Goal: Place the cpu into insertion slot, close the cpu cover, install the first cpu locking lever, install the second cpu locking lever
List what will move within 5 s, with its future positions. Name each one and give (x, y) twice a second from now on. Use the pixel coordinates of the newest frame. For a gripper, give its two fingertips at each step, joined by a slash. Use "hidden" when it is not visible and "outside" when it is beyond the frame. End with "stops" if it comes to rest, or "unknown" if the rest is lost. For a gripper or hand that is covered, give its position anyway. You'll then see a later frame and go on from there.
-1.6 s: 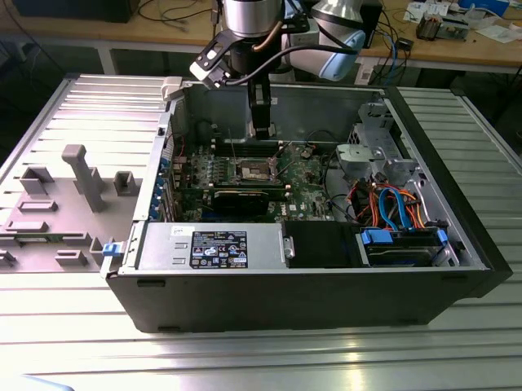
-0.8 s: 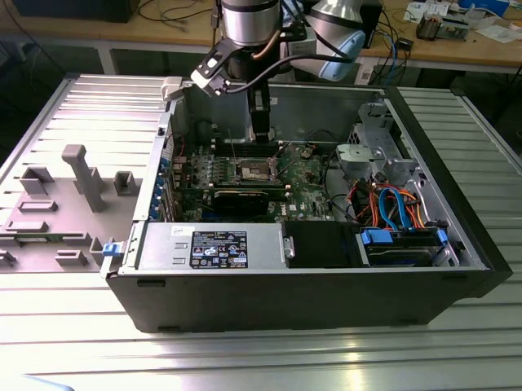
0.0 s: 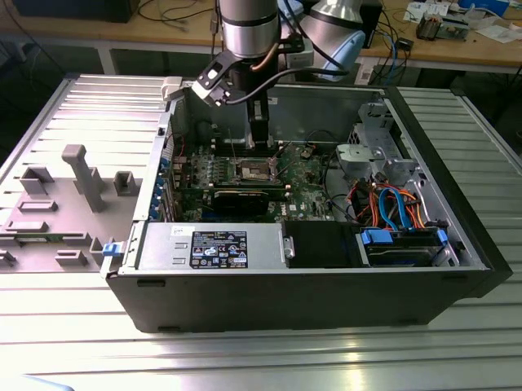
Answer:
silver square CPU: (260, 142) (260, 143) (259, 145) (259, 146) (259, 147) (259, 148) (259, 149) (259, 150) (258, 151) (258, 153) (258, 155)
gripper: (261, 150)/(259, 134) (260, 152)/(259, 136) (260, 152)/(259, 137) (260, 152)/(259, 137) (260, 153)/(260, 137) (260, 157)/(259, 141) (260, 158)/(259, 142) (260, 158)/(259, 142) (260, 158)/(259, 142) (259, 160)/(258, 145) (259, 164)/(257, 148)

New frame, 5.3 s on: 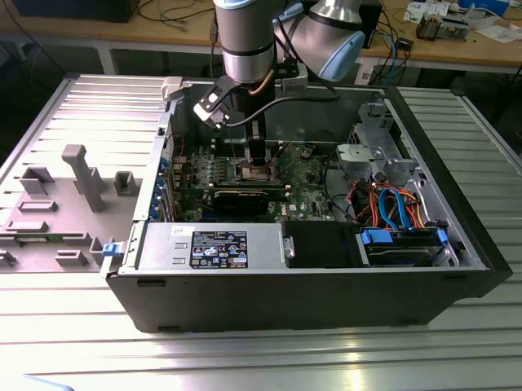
silver square CPU: (258, 156) (258, 156) (257, 158) (257, 161) (256, 165) (255, 168) stops
gripper: (259, 164)/(257, 149) (259, 164)/(257, 149) (259, 165)/(257, 149) (258, 169)/(257, 154) (257, 173)/(256, 157) (256, 178)/(255, 163) stops

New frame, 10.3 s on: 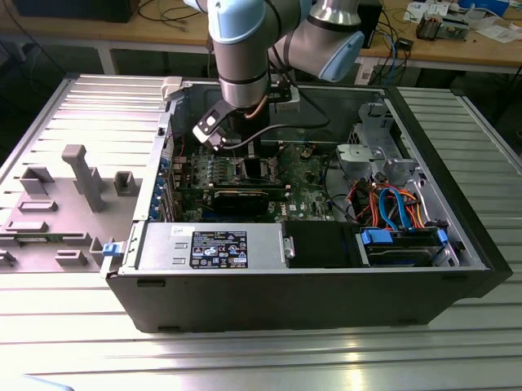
gripper: (255, 180)/(253, 162) (255, 180)/(254, 161) (256, 179)/(254, 160) (256, 179)/(254, 161) (256, 179)/(255, 161) (257, 175)/(255, 157) (256, 166)/(256, 160) stops

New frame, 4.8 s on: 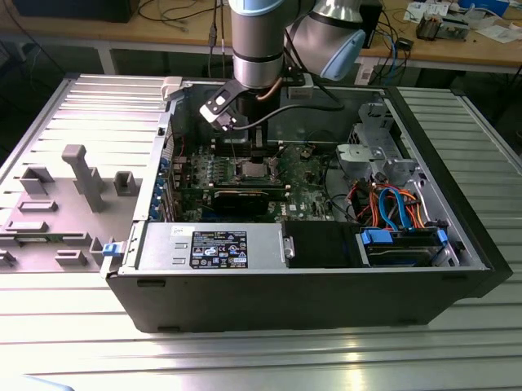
gripper: (257, 162)/(257, 162) (257, 161)/(257, 161) (257, 160)/(257, 160) (257, 159)/(257, 159) (257, 159)/(257, 159) (257, 159)/(257, 159) (257, 157)/(257, 157) (257, 157)/(257, 157) (259, 157)/(259, 157) (259, 152)/(259, 152) (261, 152)/(261, 152)

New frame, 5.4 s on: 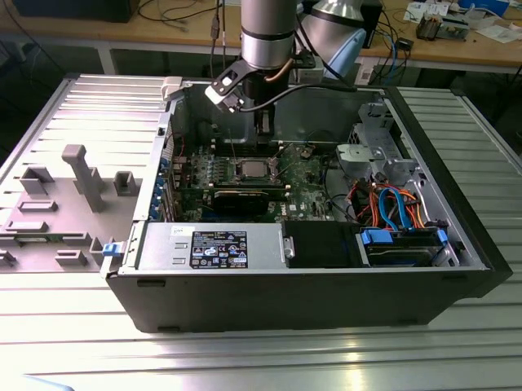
gripper: (261, 151)/(261, 151) (262, 149)/(262, 148) (262, 143)/(262, 143) (262, 143)/(262, 143) (263, 143)/(263, 143) (264, 143)/(264, 143) (266, 143)/(266, 143) (268, 143)/(268, 143) (270, 143)/(270, 143) stops

